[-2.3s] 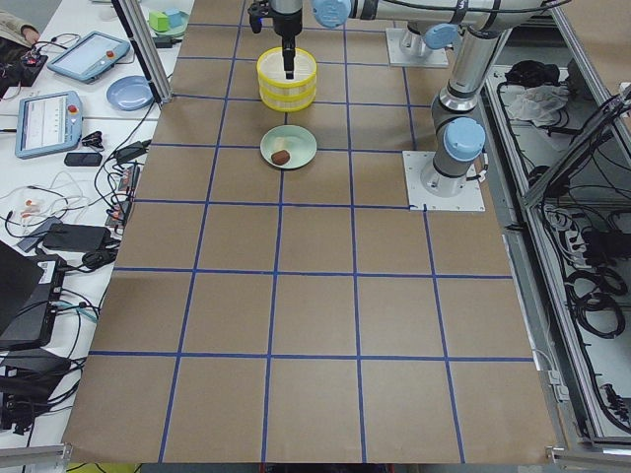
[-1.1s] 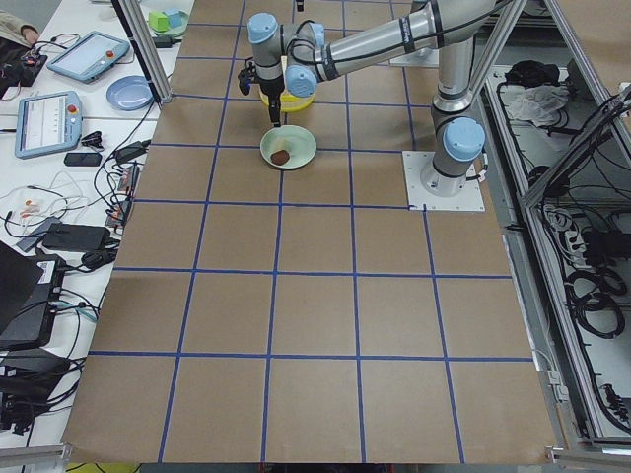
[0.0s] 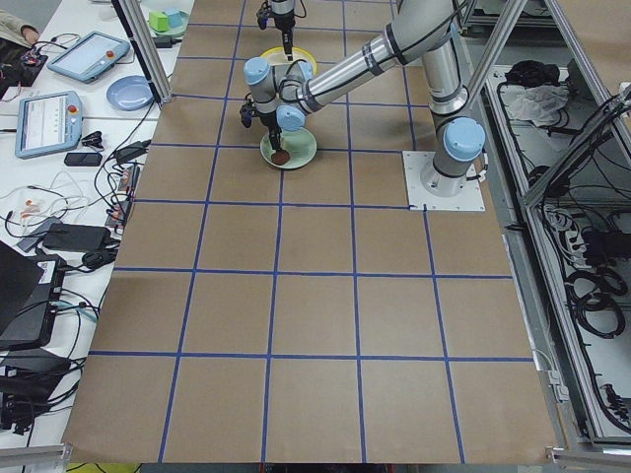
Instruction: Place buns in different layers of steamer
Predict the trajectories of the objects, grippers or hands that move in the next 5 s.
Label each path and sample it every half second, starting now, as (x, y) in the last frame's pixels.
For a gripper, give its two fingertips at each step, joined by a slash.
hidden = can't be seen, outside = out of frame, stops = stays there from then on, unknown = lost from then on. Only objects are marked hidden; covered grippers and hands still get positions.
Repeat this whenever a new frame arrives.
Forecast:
white bun: (281, 144) (280, 142) (280, 140) (282, 121) (284, 102) (287, 83) (286, 81) (286, 81) hidden hidden hidden
yellow steamer layer: (287, 72) (286, 57) (286, 42) (288, 32) (290, 23) (292, 13) (291, 13) (291, 15) (287, 46) (287, 66) (287, 71)
left gripper: (277, 151)/(278, 143) (279, 146)/(279, 139) (280, 141)/(280, 136) (282, 123)/(282, 117) (284, 105)/(284, 99) (287, 86)/(287, 80) (280, 89)/(280, 82) (273, 93)/(273, 86) (264, 133)/(264, 125) (271, 156)/(271, 147) (275, 161)/(276, 152)
right gripper: (290, 59)/(289, 52) (290, 43)/(289, 37) (290, 27)/(290, 23) outside outside outside outside outside (289, 34)/(289, 31) (290, 47)/(290, 43) (290, 53)/(290, 48)

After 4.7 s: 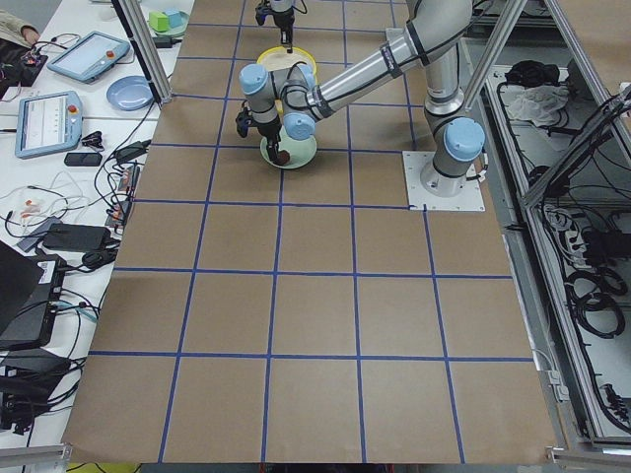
brown bun: (280, 157) (280, 156) (279, 155) (278, 150) (270, 124) (275, 97) (284, 68) (293, 57) (300, 64) (307, 71) (308, 71)
left gripper: (274, 162)/(274, 153) (276, 160)/(276, 152) (278, 159)/(278, 151) (278, 153)/(279, 146) (272, 126)/(273, 120) (279, 98)/(279, 92) (289, 69)/(289, 64) (290, 59)/(290, 54) (283, 67)/(283, 61) (276, 76)/(276, 69) (277, 73)/(278, 67)
right gripper: (290, 52)/(290, 48) (290, 53)/(290, 48) (291, 54)/(290, 48) (291, 50)/(290, 43) (289, 17)/(289, 11) outside outside outside outside outside outside

